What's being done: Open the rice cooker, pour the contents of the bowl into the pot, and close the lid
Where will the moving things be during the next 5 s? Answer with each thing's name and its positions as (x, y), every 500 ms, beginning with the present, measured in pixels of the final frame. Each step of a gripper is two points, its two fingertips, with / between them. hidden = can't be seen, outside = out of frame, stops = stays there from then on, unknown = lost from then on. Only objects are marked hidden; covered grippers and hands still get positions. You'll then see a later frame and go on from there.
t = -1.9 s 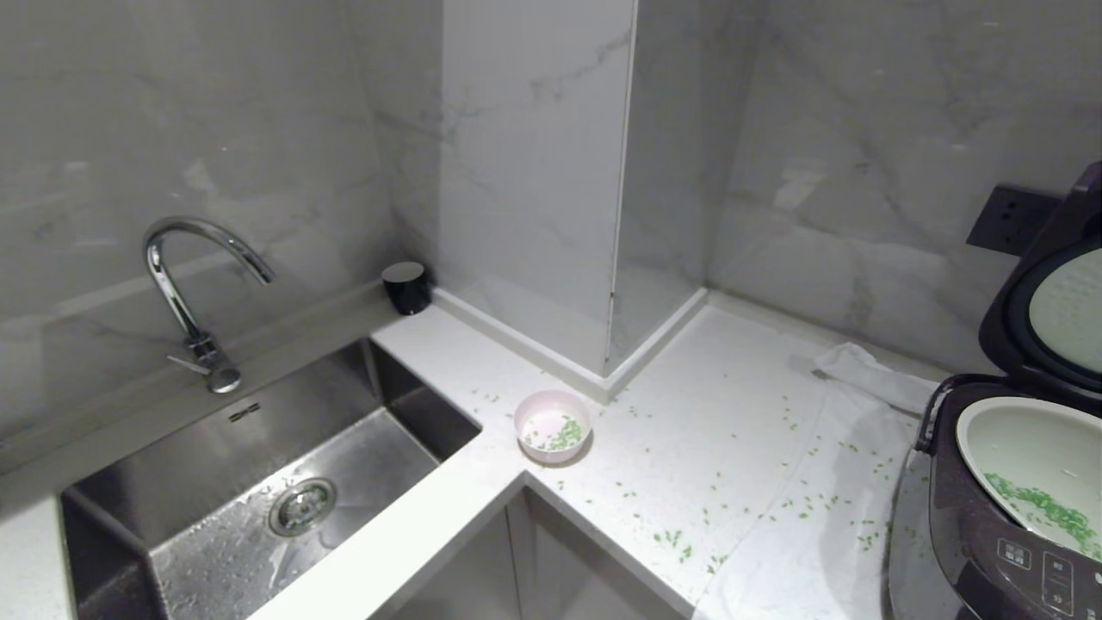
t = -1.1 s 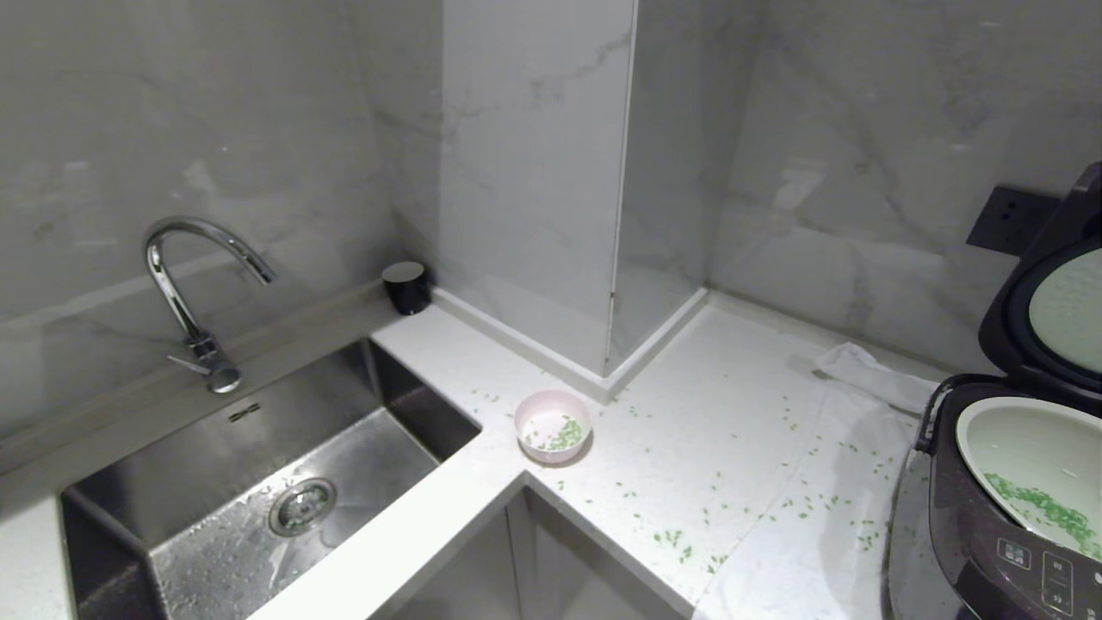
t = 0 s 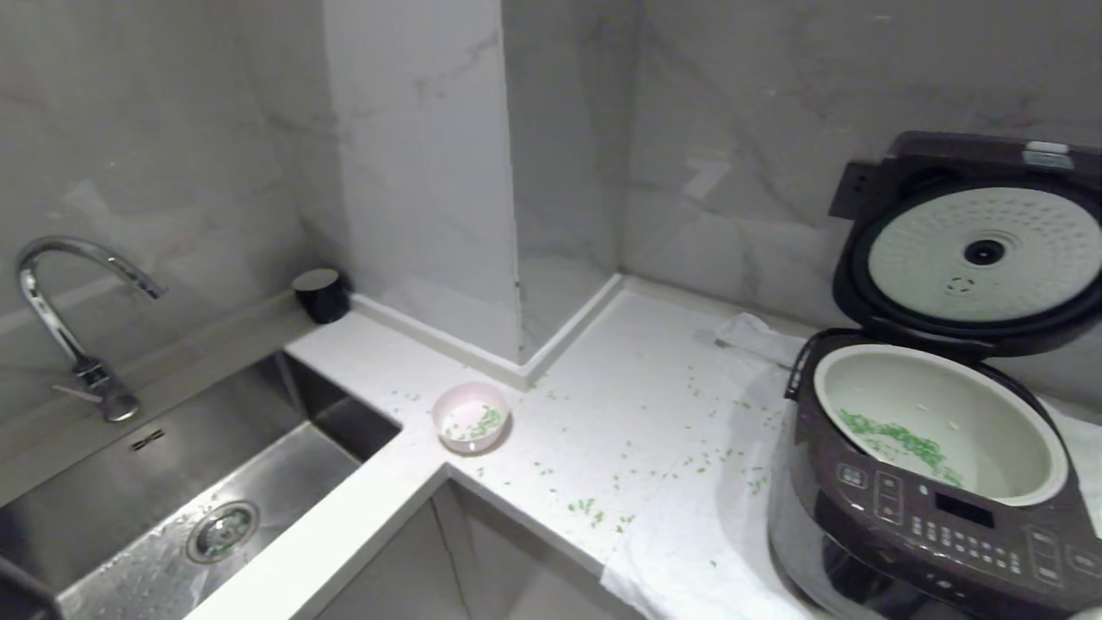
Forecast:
pink bowl: (470, 419) (283, 470) (138, 531) (84, 582) (76, 592) stops
rice cooker lid: (975, 245) (734, 214) (584, 210) (570, 225) stops
robot's left gripper: outside outside outside outside outside outside (25, 535)/(30, 534) (26, 577)/(31, 576) outside/(14, 618) outside/(51, 602) outside/(77, 603)

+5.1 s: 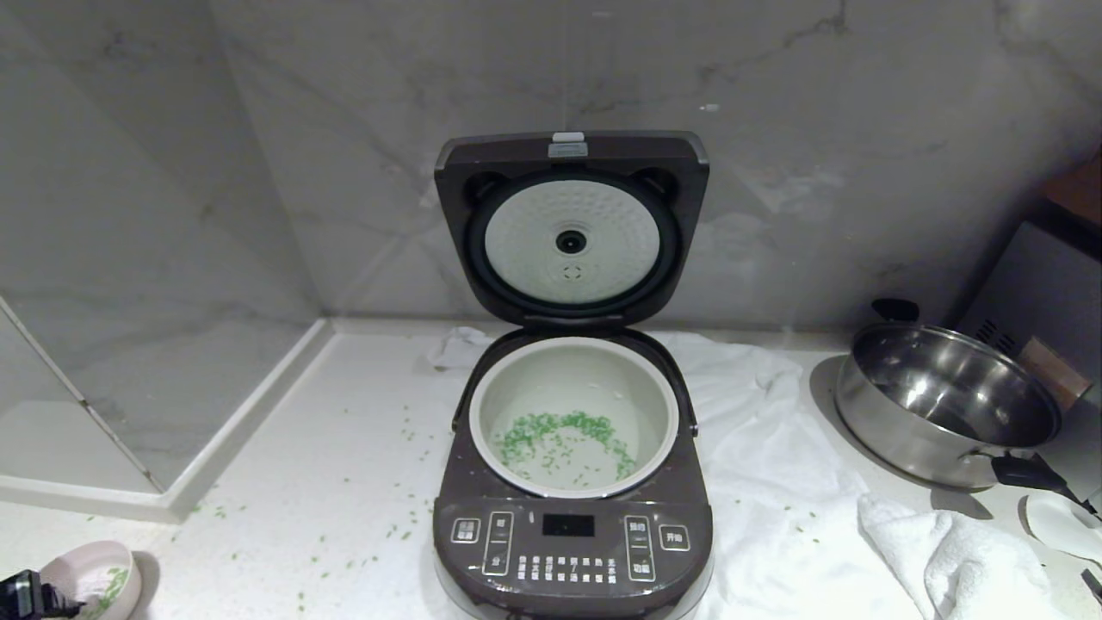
pink bowl: (76, 592) (79, 591) (102, 594) (166, 581) (215, 521) (256, 451) (310, 386) (386, 362) (467, 360) (522, 384) (548, 370)
robot's left gripper: outside/(77, 608) outside outside (125, 618)/(130, 616) (181, 545)/(186, 543) (219, 467)/(224, 465) (273, 400)/(278, 399) (345, 374)/(349, 373) (430, 365)/(435, 364) (482, 386)/(487, 385) (508, 377)/(512, 377)

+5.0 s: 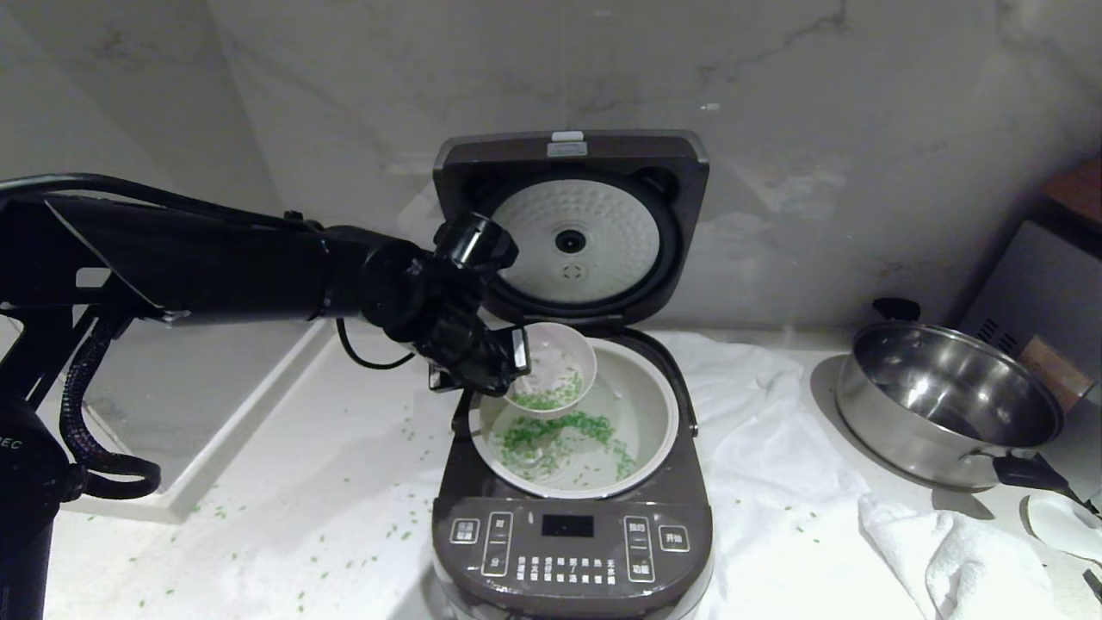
pink bowl: (548, 370) (559, 361) (568, 340) (568, 333) (570, 332) (571, 332) (570, 325) (569, 317) (536, 259) stops
robot's left gripper: (508, 377)/(512, 377) (529, 367)/(533, 366) (546, 322)/(549, 321) (547, 342)/(551, 342) (550, 344)/(553, 344) (552, 343)/(556, 342) (553, 343)/(557, 343) (546, 320)/(549, 320) (495, 246)/(498, 245) stops

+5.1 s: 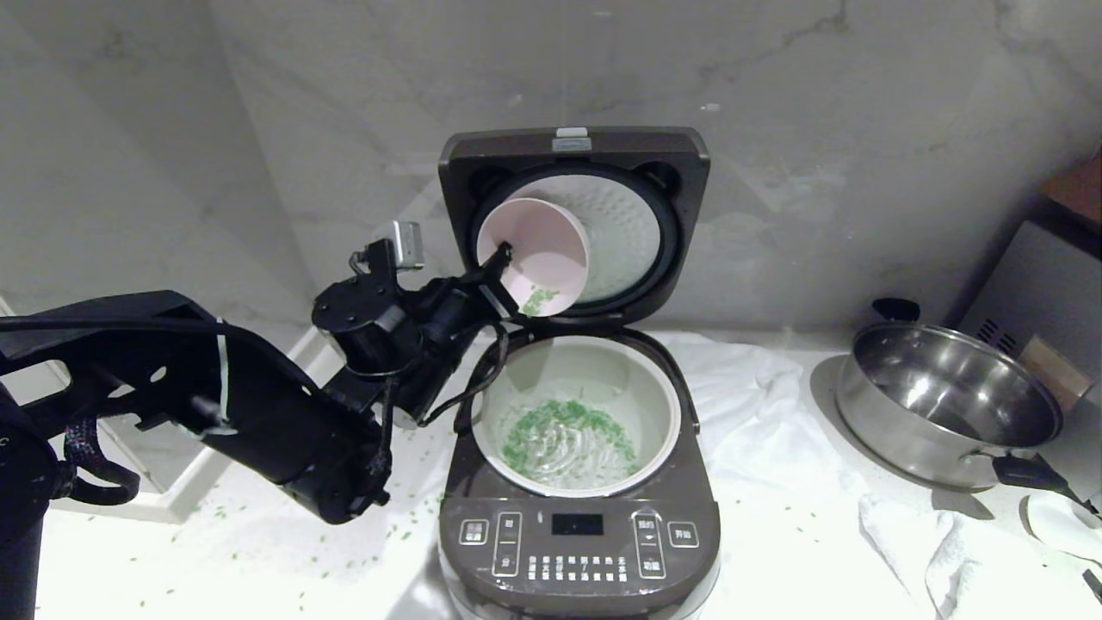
pink bowl: (532, 257) (492, 275) (411, 305) (333, 368) (292, 469) (277, 519) (281, 511) (287, 514) stops
robot's left gripper: (498, 248)/(501, 247) (464, 263)/(468, 262) (386, 303)/(390, 302) (300, 376)/(304, 375) (249, 476)/(254, 475) (243, 532)/(248, 531) (250, 522)/(254, 520) (232, 521)/(272, 506) (209, 485)/(277, 459) (249, 377)/(323, 346) (316, 263)/(354, 244)

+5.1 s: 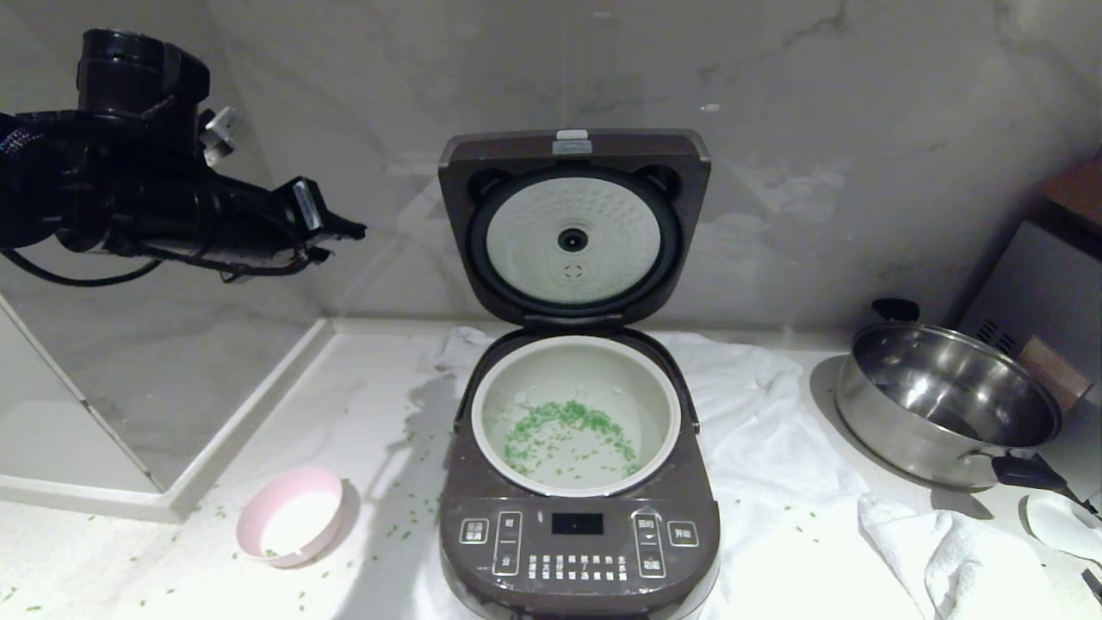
robot's left gripper: (323, 248)/(356, 230) (363, 101)/(366, 99) (443, 100)/(446, 97) (465, 135)/(467, 133) (459, 145)/(462, 143) (451, 144)/(454, 141) (436, 143)/(439, 141) (410, 108)/(413, 106) (407, 111)/(410, 108) (372, 108)/(375, 105) (322, 128)/(325, 125)
robot's right gripper: outside outside outside outside outside outside outside (906, 30)/(905, 32) (800, 110)/(799, 111) (745, 139)/(745, 141) (701, 156)/(701, 157)

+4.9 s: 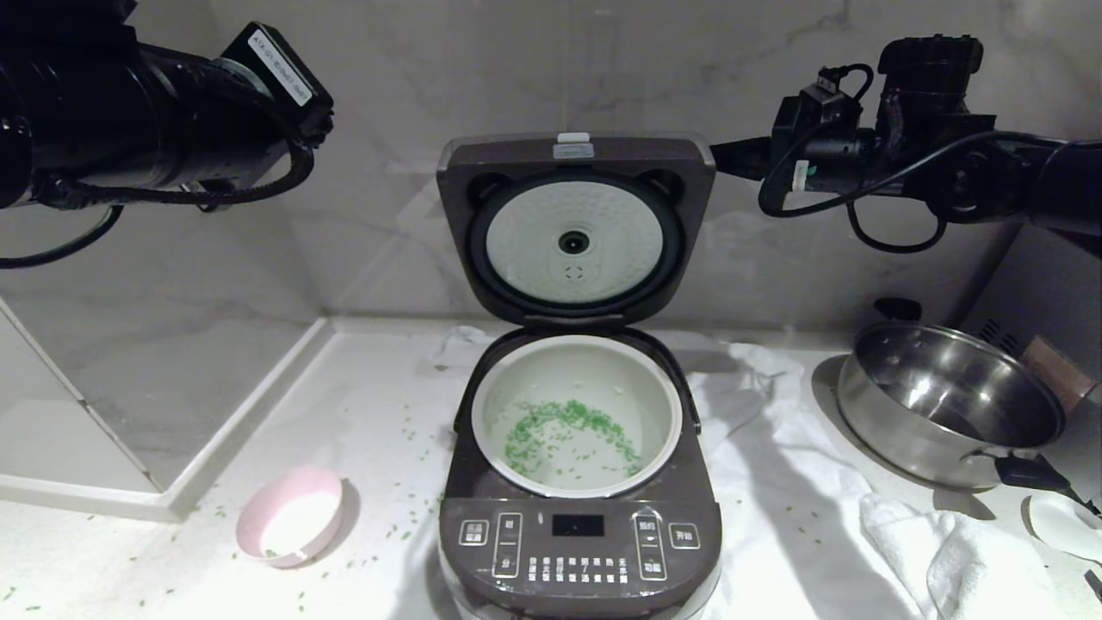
rice cooker lid: (575, 231) (575, 231) (572, 231) (570, 232) (575, 253) (575, 312) (575, 355) (575, 384) (575, 393) (575, 403) (575, 408)
robot's left gripper: (323, 126)/(326, 123) (321, 136)/(324, 133) (301, 124)/(304, 121) (303, 125)/(306, 123) (330, 114)/(333, 111) (421, 190)/(424, 188) (457, 327)/(461, 326) (464, 394)/(468, 393) (492, 407)/(496, 407) (517, 461)/(521, 461) (527, 481)/(531, 481)
robot's right gripper: (704, 154)/(704, 156) (688, 157)/(688, 158) (657, 173)/(657, 174) (638, 200)/(638, 201) (645, 231)/(645, 233) (647, 282)/(648, 283) (638, 312)/(638, 313) (632, 353)/(633, 353) (641, 395)/(642, 396) (646, 428)/(646, 429) (648, 438)/(649, 438)

